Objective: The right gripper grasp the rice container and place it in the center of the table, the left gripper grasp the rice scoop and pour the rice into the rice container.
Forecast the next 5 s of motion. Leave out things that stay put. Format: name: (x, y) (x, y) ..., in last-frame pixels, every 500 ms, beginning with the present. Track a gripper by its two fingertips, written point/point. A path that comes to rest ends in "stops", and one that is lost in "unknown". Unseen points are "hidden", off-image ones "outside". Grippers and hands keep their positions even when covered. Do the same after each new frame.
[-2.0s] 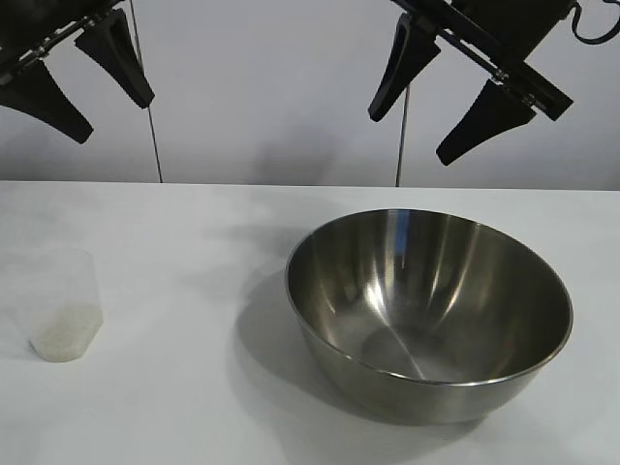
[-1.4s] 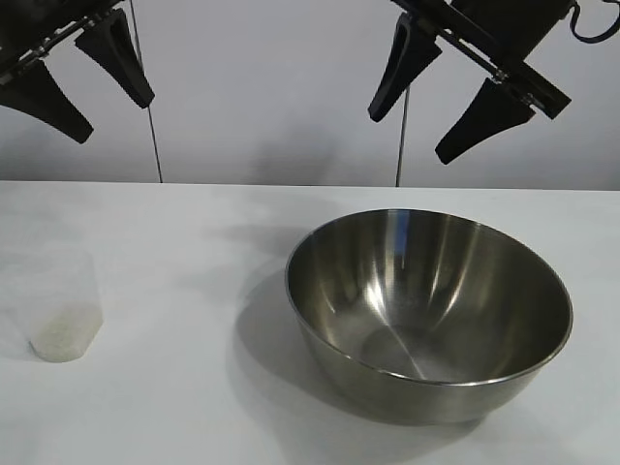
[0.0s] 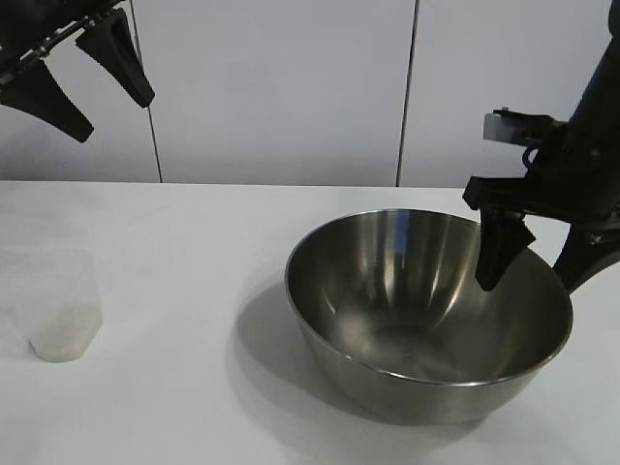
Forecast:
stainless steel bowl: (429, 313) (418, 310) (354, 310) (291, 310) (242, 310) stops
right gripper: (486, 285)/(565, 288) (507, 299)/(526, 295) (451, 299)/(469, 296) (395, 299)/(412, 297) (352, 298)/(369, 297) outside outside outside outside outside outside

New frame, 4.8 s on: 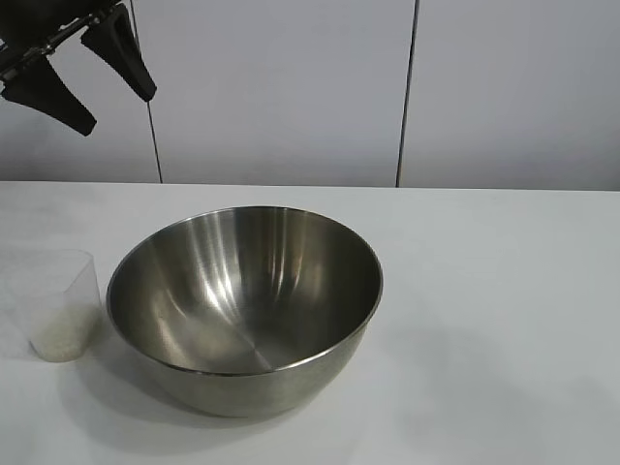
left gripper: (91, 130)/(152, 96) (91, 130)/(152, 96) (91, 130)/(152, 96) (93, 121)/(153, 88) (87, 104)/(153, 73) outside outside outside outside outside outside

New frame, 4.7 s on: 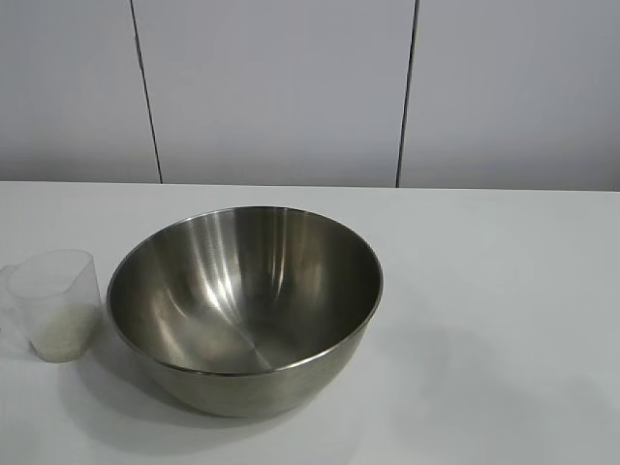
clear plastic measuring cup: (55, 303) (58, 302) (60, 300) (62, 300) (62, 300) (57, 299) (45, 269) (50, 177) (86, 86) (140, 147) (135, 116)
left gripper: outside outside (23, 310)/(2, 296) (28, 313)/(14, 302) (25, 313)/(34, 292) (21, 308)/(37, 283) (13, 285)/(20, 254) (10, 196)/(20, 157) (37, 101)/(64, 48) (75, 180)/(131, 91) (50, 145)/(145, 60)

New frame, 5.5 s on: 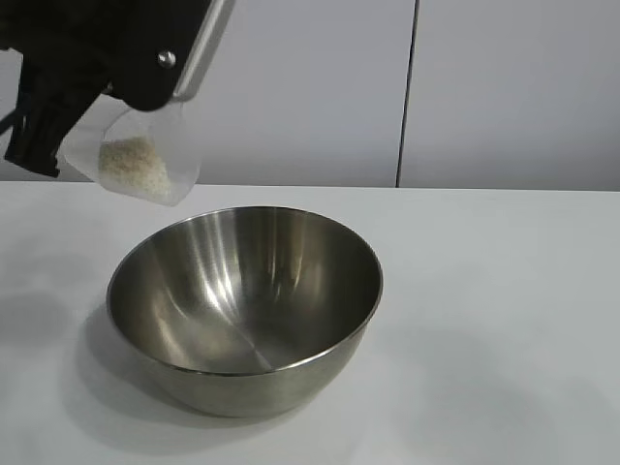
clear plastic measuring cup: (136, 145) (157, 153) (161, 140) (165, 127) (187, 114) (235, 92) (161, 66) (65, 69) (25, 72) (29, 63) (10, 78)
left gripper: (48, 171)/(131, 97) (76, 165)/(150, 116) (74, 137)/(150, 102) (73, 109)/(150, 87) (101, 110)/(171, 75) (200, 131)/(227, 51) (196, 44)/(166, 28) (72, 31)/(50, 22) (2, 25)/(0, 13) (2, 16)/(0, 5) outside

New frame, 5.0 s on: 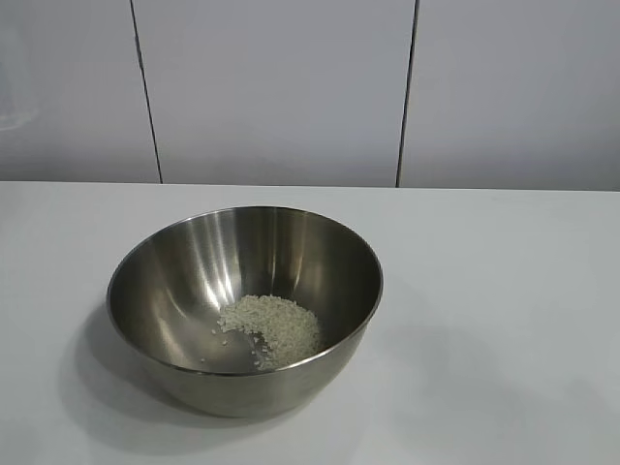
clear plastic measuring cup: (10, 78) (12, 82) (23, 190) (34, 267) (37, 294) stops
left gripper: outside outside outside (19, 278)/(2, 254) (20, 311)/(3, 293) (9, 322)/(2, 304) outside outside outside outside outside

